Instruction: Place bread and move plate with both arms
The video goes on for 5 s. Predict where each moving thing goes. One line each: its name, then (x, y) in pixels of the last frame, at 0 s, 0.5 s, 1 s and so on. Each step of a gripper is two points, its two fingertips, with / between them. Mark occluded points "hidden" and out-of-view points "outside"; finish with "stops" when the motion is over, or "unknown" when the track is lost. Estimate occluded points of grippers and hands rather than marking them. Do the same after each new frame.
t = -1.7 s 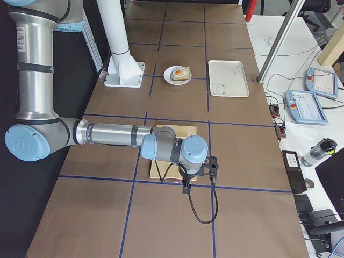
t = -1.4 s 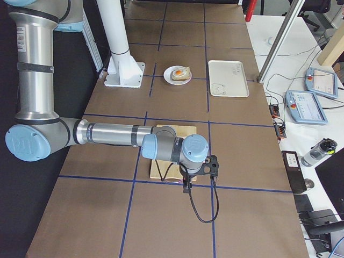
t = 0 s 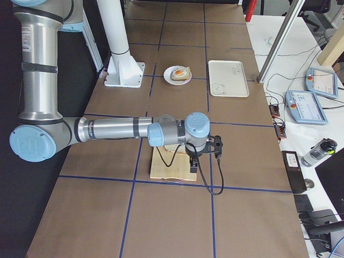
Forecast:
plain bread slice: (176, 148) (176, 148) (176, 148) (176, 148) (176, 148) (176, 148) (176, 148) (176, 147) (177, 143) (178, 139) (180, 131)
robot's right gripper: (194, 150)/(193, 169) (186, 144)/(184, 160) (181, 141)/(179, 156) (177, 144)/(176, 158) (176, 146)/(175, 160) (176, 149)/(176, 157) (176, 152)/(176, 155) (176, 152)/(175, 153) (176, 148)/(176, 149) (176, 145)/(176, 145) (179, 138)/(179, 138)

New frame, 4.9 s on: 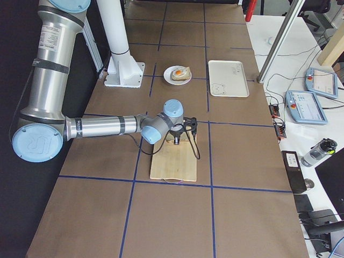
plain bread slice: (178, 136) (187, 117) (196, 98) (196, 84) (188, 74) (181, 64) (181, 67) (181, 70) stops
robot's left gripper: outside/(194, 3) outside/(194, 3) outside/(194, 3) outside/(194, 4) outside/(194, 4) outside/(194, 4) outside/(194, 4) outside/(194, 4) outside/(194, 4) outside/(195, 3) (201, 3)/(200, 7)
robot's right gripper: (178, 140)/(178, 140) (183, 131)/(183, 131) (194, 105)/(194, 106) (197, 74)/(197, 74) (189, 61)/(189, 61) (177, 62)/(177, 62) (175, 67)/(175, 67) (179, 71)/(179, 71) (181, 74)/(181, 74) (182, 68)/(182, 76) (192, 72)/(191, 84)

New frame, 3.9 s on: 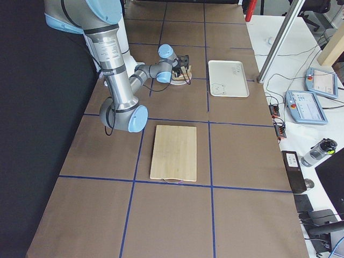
robot's left gripper: outside/(194, 4) outside/(194, 4) (199, 1)/(199, 5) (203, 14)/(204, 16) (202, 29)/(205, 29) (195, 45)/(198, 45) (187, 55)/(189, 54) (179, 63)/(180, 63) (175, 68)/(176, 68) (175, 69)/(176, 69) (173, 70)/(174, 70)
robot's right gripper: (181, 73)/(181, 74) (181, 69)/(181, 75) (190, 70)/(189, 82) (199, 82)/(200, 92) (202, 102)/(206, 113) (199, 114)/(203, 128) (198, 119)/(202, 133) stops

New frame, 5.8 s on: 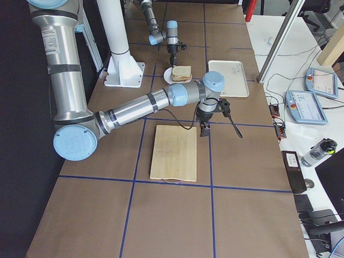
plain bread slice: (182, 71) (187, 70) (193, 69) (207, 69) (221, 68) (228, 69) stops
round white plate: (177, 75) (182, 74) (187, 72) (202, 72) (217, 72) (224, 72) stops
toast with fried egg: (181, 74) (185, 73) (190, 71) (204, 71) (218, 71) (225, 71) stops
robot's left gripper: (173, 72)/(174, 72) (176, 69)/(176, 69) (183, 64)/(183, 64) (197, 62)/(197, 62) (208, 67)/(209, 66) (216, 71)/(216, 70) (217, 71)/(218, 70) (215, 62)/(222, 59) (212, 42)/(220, 41) (208, 19)/(210, 23) (203, 2)/(202, 8)
robot's right gripper: (198, 121)/(202, 136) (199, 123)/(204, 138) (199, 129)/(204, 144) (197, 132)/(202, 147) (198, 132)/(202, 148) (199, 131)/(204, 147) (201, 130)/(205, 145) (202, 128)/(207, 144) (200, 131)/(205, 147) (196, 140)/(200, 157) (186, 156)/(187, 174)

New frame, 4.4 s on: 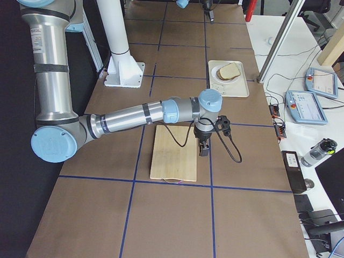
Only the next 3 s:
robot's left gripper: (208, 22)/(212, 25) (203, 4)/(203, 10) outside/(197, 2) outside/(190, 2) outside/(188, 3) stops
robot's right gripper: (197, 138)/(201, 155) (187, 154)/(188, 172) (180, 159)/(181, 178) stops

